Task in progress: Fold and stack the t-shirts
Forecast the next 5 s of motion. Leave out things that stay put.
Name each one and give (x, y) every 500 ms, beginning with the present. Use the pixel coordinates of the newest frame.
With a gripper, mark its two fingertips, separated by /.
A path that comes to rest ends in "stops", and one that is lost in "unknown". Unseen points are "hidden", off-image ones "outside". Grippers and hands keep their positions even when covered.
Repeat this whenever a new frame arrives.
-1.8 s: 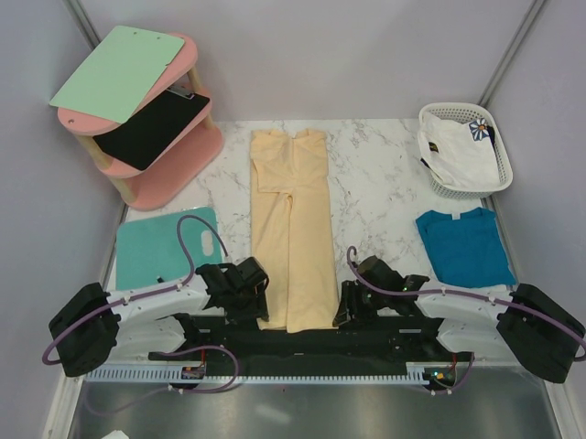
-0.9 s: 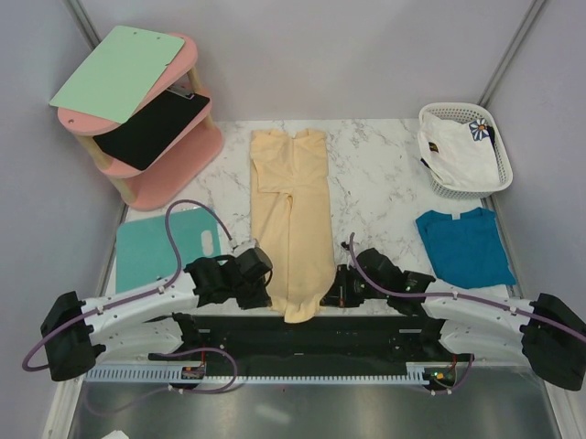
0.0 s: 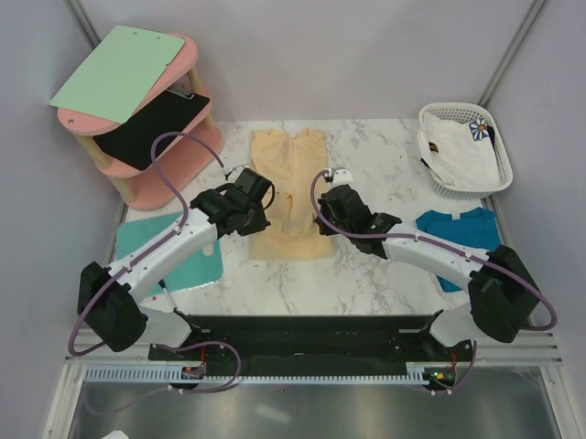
pale yellow t-shirt: (290, 195) (290, 192) (290, 192) (290, 192) (290, 192) (292, 194) (293, 195) (293, 195) (296, 213) (300, 224) (300, 207)
robot's left gripper: (261, 225)/(261, 225) (266, 208)/(267, 208) (248, 196)/(276, 189) (239, 250)/(265, 242) (241, 248)/(267, 240) (241, 248)/(267, 240) (241, 249)/(268, 241) (264, 253)/(278, 249) (270, 262)/(270, 262) (268, 284)/(268, 284) (269, 209)/(269, 209)
robot's right gripper: (318, 219)/(318, 219) (310, 197)/(310, 197) (306, 184)/(332, 184) (322, 228)/(337, 228) (319, 232)/(322, 233) (326, 226)/(326, 226) (325, 243)/(341, 245) (327, 243)/(342, 246) (330, 256)/(330, 256) (337, 292)/(337, 292) (325, 219)/(325, 219)

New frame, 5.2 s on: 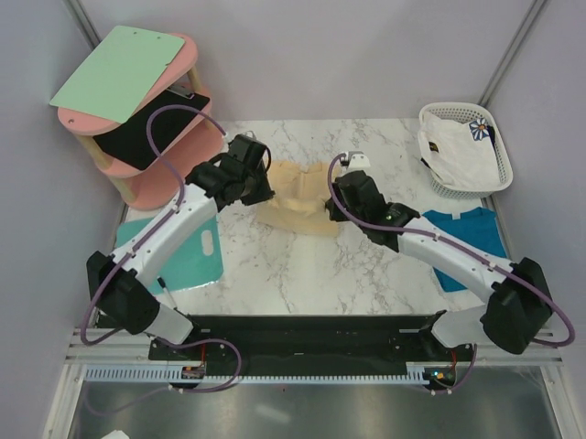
blue t-shirt: (464, 247) (464, 247) (464, 247) (464, 247) (464, 247) (464, 247) (464, 247) (446, 241) (429, 236) (410, 229) (407, 228)
robot's left gripper: (269, 196)/(269, 196) (274, 176)/(274, 176) (255, 170)/(280, 162) (260, 205)/(286, 199) (258, 211)/(284, 206) (251, 212)/(278, 207) (261, 227)/(287, 224) (263, 226)/(290, 223) (263, 226)/(289, 223) (259, 221)/(286, 218) (256, 220)/(283, 217)
robot's right gripper: (329, 204)/(329, 204) (330, 181)/(331, 181) (327, 162)/(354, 165) (325, 172)/(325, 172) (322, 173)/(322, 173) (333, 169)/(360, 169) (388, 216)/(418, 217) (423, 240)/(437, 238) (409, 234)/(409, 234) (361, 217)/(376, 215) (330, 191)/(357, 192)

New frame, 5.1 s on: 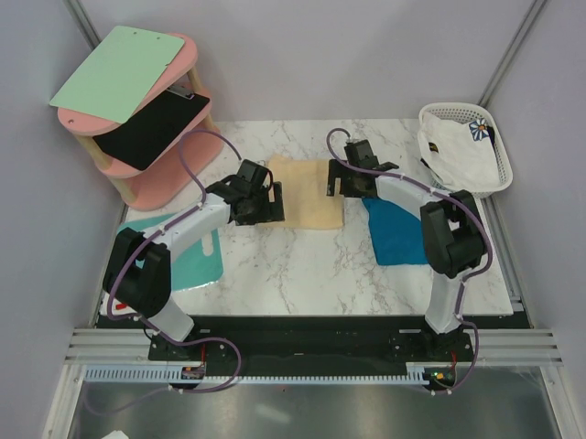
pale yellow t-shirt: (303, 194) (299, 194) (297, 198) (338, 211) (380, 212) (401, 217) (408, 223) (410, 228) (411, 228) (421, 231) (449, 233)
blue t-shirt: (407, 228) (407, 228) (407, 228) (407, 228) (407, 228) (409, 228) (409, 229) (409, 229) (410, 229) (421, 232) (450, 237)
robot's right gripper: (329, 193)/(355, 194) (311, 194)/(329, 197) (313, 211)/(313, 211) (360, 201)/(360, 201) (399, 198)/(399, 198) (435, 214)/(435, 214) (436, 211)/(468, 219) (389, 210)/(389, 210) (360, 224)/(360, 224) (388, 235)/(388, 235) (431, 248)/(431, 248)

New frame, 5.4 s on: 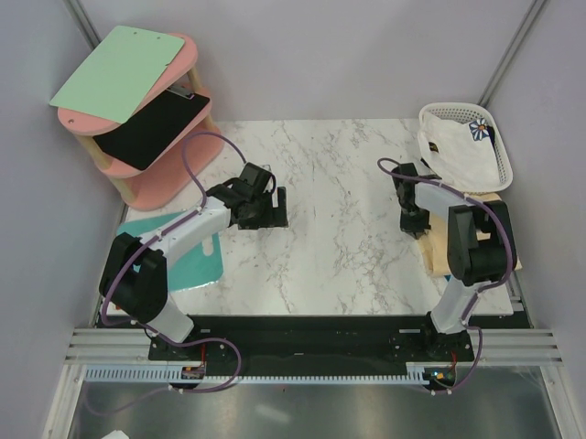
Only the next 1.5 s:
robot's right gripper: (417, 237)/(417, 237) (424, 229)/(424, 229) (417, 206)/(418, 206) (337, 206)/(366, 200)

